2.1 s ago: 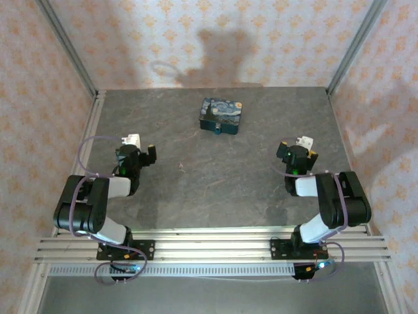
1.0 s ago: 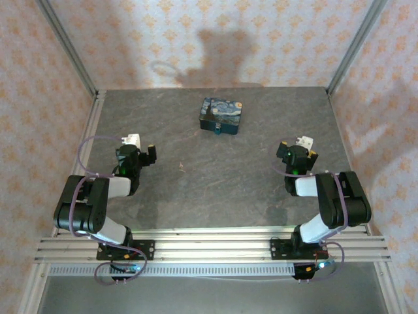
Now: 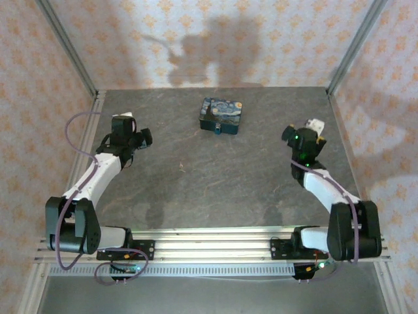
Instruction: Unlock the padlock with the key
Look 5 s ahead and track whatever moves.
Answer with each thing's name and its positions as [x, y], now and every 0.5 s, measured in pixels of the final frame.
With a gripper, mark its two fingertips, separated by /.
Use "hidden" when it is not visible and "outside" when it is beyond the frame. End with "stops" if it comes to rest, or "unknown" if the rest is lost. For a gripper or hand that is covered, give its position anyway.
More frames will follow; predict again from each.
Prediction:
robot's left gripper: [128, 138]/[146, 135] [165, 168]/[173, 166] [172, 169]/[178, 166] [176, 166]/[182, 163] [178, 166]/[183, 162] [178, 166]/[183, 163] [182, 164]/[186, 161] [182, 165]/[186, 162] [182, 165]/[185, 163] [185, 166]/[188, 165] [187, 165]/[187, 165]
robot's right gripper: [293, 127]/[316, 137] [247, 148]/[263, 153] [228, 158]/[244, 162] stops

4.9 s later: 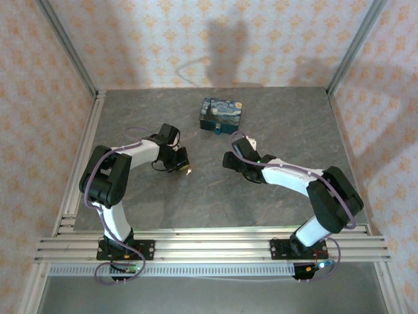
small silver keys on a ring: [189, 170] [189, 169] [191, 162] [196, 156] [202, 154] [203, 156] [204, 157] [204, 157] [205, 158] [207, 149] [209, 138]
robot's left gripper: [187, 165]/[187, 165] [187, 165]/[187, 165] [189, 159]/[189, 159] [193, 152]/[193, 152] [202, 148]/[202, 148] [202, 153]/[202, 153] [204, 154]/[204, 154] [204, 153]/[204, 153] [205, 152]/[205, 152] [198, 141]/[203, 145] [189, 129]/[194, 130]
robot's right gripper: [228, 159]/[245, 163] [229, 160]/[245, 163] [226, 156]/[241, 161] [223, 145]/[234, 150] [212, 132]/[217, 134] [212, 142]/[215, 143] [205, 149]/[207, 149] [205, 149]/[207, 150] [206, 148]/[206, 148] [212, 143]/[212, 143] [210, 132]/[210, 132]

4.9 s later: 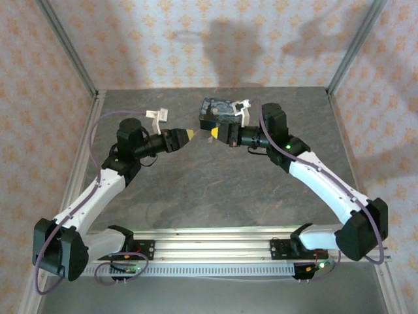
small silver keys on a ring: [211, 137] [203, 142] [205, 136] [205, 136] [206, 136] [206, 137] [206, 138] [204, 140] [197, 144] [187, 136] [189, 121]
robot's left gripper: [188, 133]/[193, 133] [200, 131]/[204, 134] [204, 134]/[206, 135] [205, 136]/[206, 136] [205, 136]/[206, 137] [205, 137]/[206, 138] [205, 138]/[205, 138] [201, 141]/[201, 141] [196, 147]/[196, 147] [189, 144]/[189, 144] [189, 115]/[189, 115]
robot's right gripper: [213, 132]/[213, 132] [207, 131]/[207, 131] [207, 129]/[207, 129] [207, 129]/[207, 129] [207, 128]/[207, 128] [208, 128]/[208, 128] [208, 128]/[208, 128] [208, 128]/[211, 128] [217, 128]/[225, 130] [231, 132]/[242, 137] [236, 114]/[248, 121]

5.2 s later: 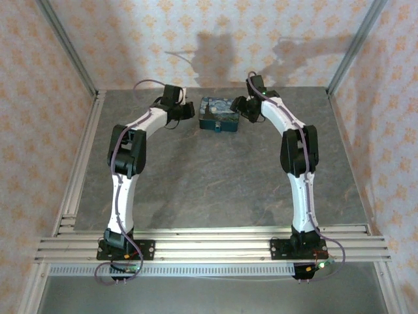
small silver keys on a ring: [193, 113] [196, 120] [187, 144] [175, 157] [173, 162] [172, 167] [173, 168] [181, 174] [190, 176] [195, 176] [197, 170]
teal tin box with Starry Night lid: [219, 114] [219, 118] [213, 145] [214, 147] [214, 147] [214, 147] [214, 145] [214, 146] [213, 147] stops
small blue padlock: [217, 129] [219, 133] [212, 162] [213, 164] hidden hidden hidden hidden hidden hidden hidden
robot's left gripper: [192, 111]/[192, 111] [196, 120]/[196, 120] [187, 144]/[187, 144] [175, 152]/[175, 152] [170, 164]/[170, 164] [171, 168]/[171, 168] [171, 170]/[172, 170] [177, 173]/[178, 173] [189, 181]/[189, 181] [194, 177]/[195, 177] [194, 170]/[194, 170]
robot's right gripper: [233, 110]/[245, 117] [228, 116]/[237, 120] [225, 143]/[236, 148] [232, 146]/[245, 151] [210, 165]/[220, 166] [208, 161]/[218, 163] [210, 161]/[215, 162] [210, 161]/[213, 161] [209, 162]/[212, 163] stops

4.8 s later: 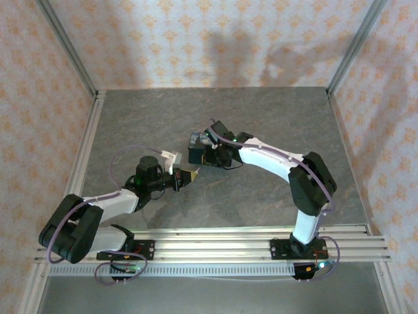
small silver keys on a ring: [197, 172] [199, 167] [200, 164] stops
robot's left gripper: [195, 174]/[195, 174] [197, 169]/[197, 169] [199, 165]/[199, 165] stops

